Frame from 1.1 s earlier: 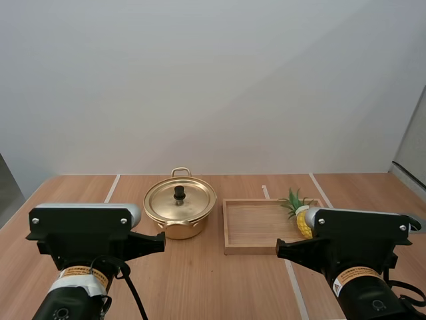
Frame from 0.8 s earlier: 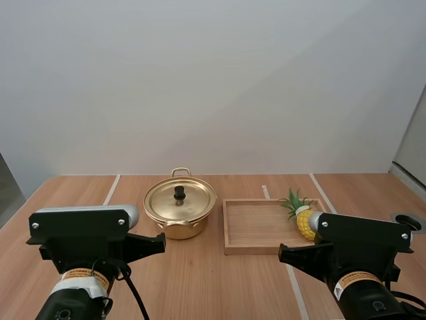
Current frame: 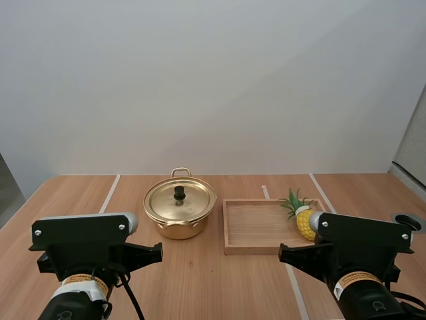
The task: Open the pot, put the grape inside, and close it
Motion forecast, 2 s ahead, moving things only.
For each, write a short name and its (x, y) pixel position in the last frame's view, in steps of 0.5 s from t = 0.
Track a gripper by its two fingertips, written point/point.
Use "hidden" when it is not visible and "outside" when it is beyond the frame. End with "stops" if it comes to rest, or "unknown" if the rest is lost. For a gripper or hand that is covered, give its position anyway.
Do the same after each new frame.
robot's right gripper: (322, 240)/(322, 240) (322, 240)/(322, 240) (322, 240)/(322, 240) (320, 240)/(320, 240) (309, 241)/(309, 241)

